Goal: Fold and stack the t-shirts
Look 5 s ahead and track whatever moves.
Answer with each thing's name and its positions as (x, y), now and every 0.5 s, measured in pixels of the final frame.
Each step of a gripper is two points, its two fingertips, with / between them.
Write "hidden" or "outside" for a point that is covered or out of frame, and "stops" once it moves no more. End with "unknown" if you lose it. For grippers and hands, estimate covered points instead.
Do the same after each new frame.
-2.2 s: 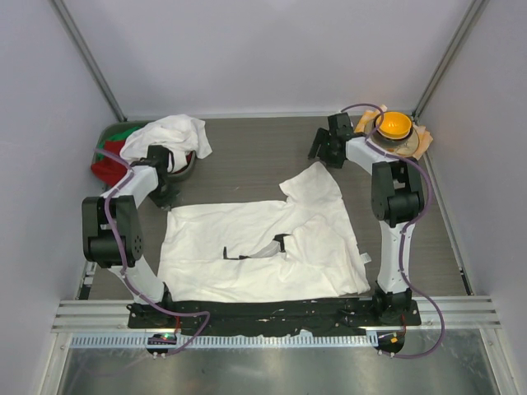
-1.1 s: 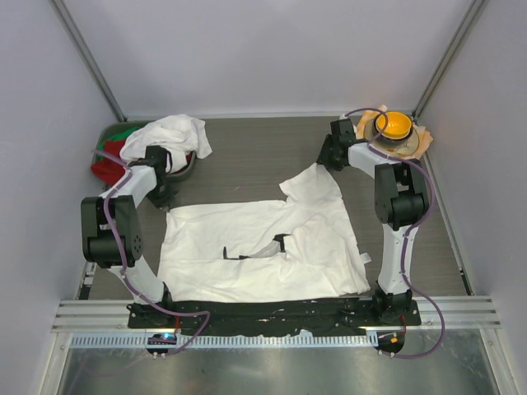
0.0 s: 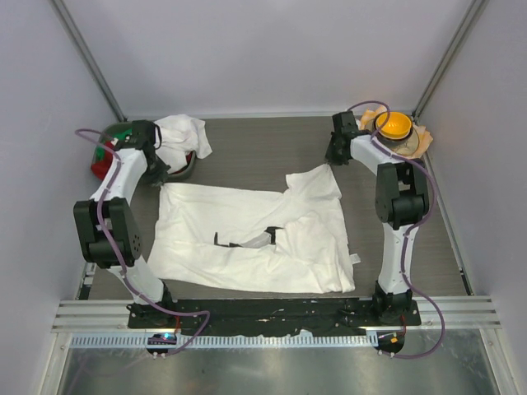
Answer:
white t-shirt with dark print: (257, 235) (257, 219) (256, 224) (255, 229) (253, 234) (251, 239) (251, 239) (251, 239) (252, 238) (255, 231) (259, 225)
robot's left gripper: (162, 183)/(162, 182) (160, 184)/(160, 184) (150, 196)/(150, 195) (152, 221)/(152, 220) (152, 227)/(152, 227) (142, 233)/(159, 222) (141, 227)/(165, 210) (166, 211)/(190, 198) (165, 224)/(187, 212) (170, 234)/(189, 219) (198, 251)/(214, 241)
robot's right gripper: (329, 163)/(330, 163) (340, 141)/(340, 141) (343, 158)/(343, 158) (335, 187)/(335, 187) (338, 215)/(338, 215) (339, 246)/(354, 250) (311, 218)/(341, 221) (301, 205)/(328, 208) (304, 221)/(330, 225) (302, 196)/(327, 202) (281, 172)/(305, 172)

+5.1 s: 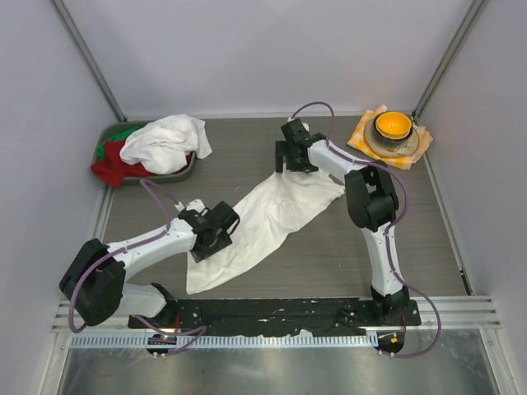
white t-shirt with dark print: (260, 223) (260, 223) (260, 223) (254, 220) (249, 211) (250, 206) (258, 206) (266, 206) (276, 210) stops
robot's left gripper: (204, 255)/(222, 244) (201, 232)/(226, 220) (197, 217)/(230, 211) (185, 209)/(218, 202) (188, 210)/(220, 203) (203, 237)/(232, 232) (212, 260)/(239, 254) (242, 280)/(271, 280) (290, 282)/(320, 288) (263, 266)/(294, 268) (231, 293)/(260, 290)
robot's right gripper: (281, 172)/(305, 171) (284, 147)/(310, 150) (268, 170)/(290, 176) (262, 147)/(282, 155) (248, 125)/(263, 135) (268, 88)/(289, 95) (301, 104)/(327, 110) (311, 132)/(339, 138) (322, 154)/(352, 160) (325, 201)/(353, 208) (315, 257)/(340, 264)

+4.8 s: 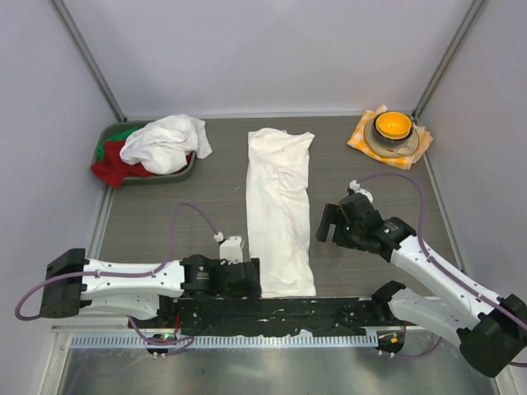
white t-shirt with dark print: (279, 212) (279, 212) (279, 212) (279, 212) (279, 204) (278, 195) (279, 186) (279, 182) (280, 178) stops
robot's left gripper: (231, 289)/(261, 289) (237, 289)/(264, 283) (252, 287)/(273, 281) (258, 289)/(264, 287) (258, 287)/(259, 287) (248, 252)/(248, 252) (256, 226)/(257, 226) (254, 205)/(255, 205) (246, 193)/(266, 184) (225, 151)/(246, 136) (234, 226)/(258, 216)
robot's right gripper: (317, 235)/(343, 241) (312, 265)/(336, 272) (301, 275)/(321, 280) (298, 281)/(309, 284) (304, 284)/(304, 284) (298, 254)/(299, 254) (306, 221)/(307, 221) (302, 203)/(303, 203) (298, 177)/(308, 182) (294, 150)/(315, 162) (305, 202)/(330, 209)

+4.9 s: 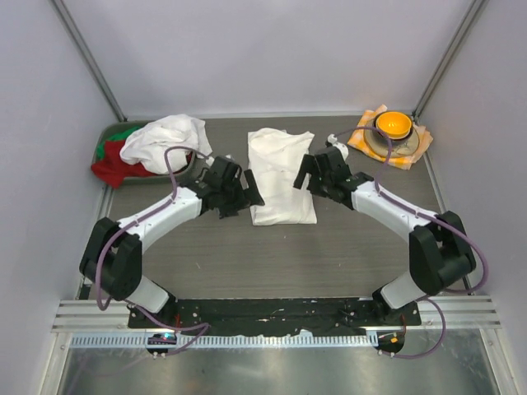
white t-shirt with dark print: (280, 178) (280, 178) (280, 178) (280, 178) (279, 183) (276, 199) (273, 214) (270, 216) (269, 202) (268, 189) (263, 179)
robot's left gripper: (237, 212)/(262, 201) (237, 223)/(261, 212) (247, 218)/(268, 207) (256, 220)/(256, 219) (257, 220)/(257, 219) (252, 229)/(252, 229) (253, 260)/(253, 260) (253, 251)/(254, 251) (241, 207)/(241, 207) (241, 183)/(241, 183) (230, 175)/(230, 175)
robot's right gripper: (297, 182)/(322, 190) (309, 210)/(334, 217) (307, 212)/(331, 218) (302, 211)/(326, 217) (299, 213)/(313, 218) (301, 219)/(302, 219) (304, 255)/(305, 255) (304, 243)/(305, 243) (298, 195)/(299, 195) (284, 159)/(284, 159) (272, 150)/(272, 151)

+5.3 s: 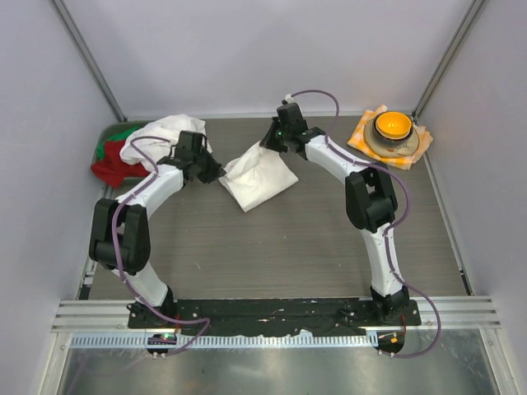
white t-shirt with dark print: (259, 175) (258, 175) (257, 175) (266, 189) (283, 214) (281, 230) (279, 234) (279, 232) (278, 227) (278, 222) (277, 214)
robot's left gripper: (224, 173)/(224, 172) (196, 172)/(215, 152) (239, 171)/(258, 155) (249, 182)/(264, 166) (272, 213)/(289, 204) (260, 203)/(281, 200) (231, 213)/(255, 205) (217, 211)/(240, 201) (220, 217)/(242, 207) (226, 221)/(249, 212) (242, 238)/(266, 231)
robot's right gripper: (263, 144)/(263, 145) (261, 142)/(284, 147) (255, 133)/(276, 137) (260, 144)/(279, 148) (273, 146)/(295, 151) (284, 176)/(308, 180) (252, 221)/(275, 220) (248, 208)/(269, 211) (255, 192)/(272, 198) (280, 163)/(305, 166) (303, 159)/(331, 162)

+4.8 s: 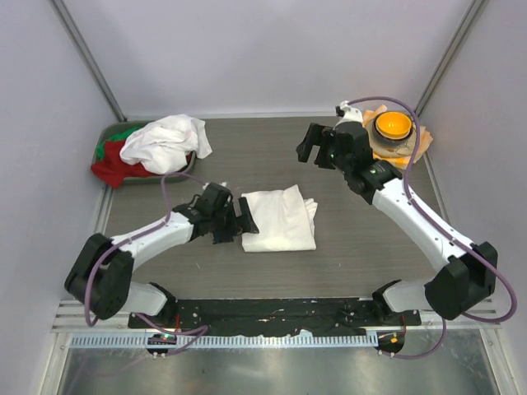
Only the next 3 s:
white t-shirt with dark print: (278, 221) (276, 208) (273, 195) (266, 170) (248, 147) (242, 146) (242, 146)
robot's left gripper: (234, 239)/(258, 230) (253, 230)/(275, 222) (267, 218)/(268, 218) (245, 176)/(245, 176) (226, 155)/(227, 154) (208, 157)/(230, 146) (176, 150)/(204, 137)
robot's right gripper: (298, 149)/(326, 153) (304, 169)/(333, 172) (305, 174)/(333, 177) (301, 176)/(328, 179) (298, 177)/(324, 181) (298, 179)/(325, 183) (305, 168)/(334, 173)

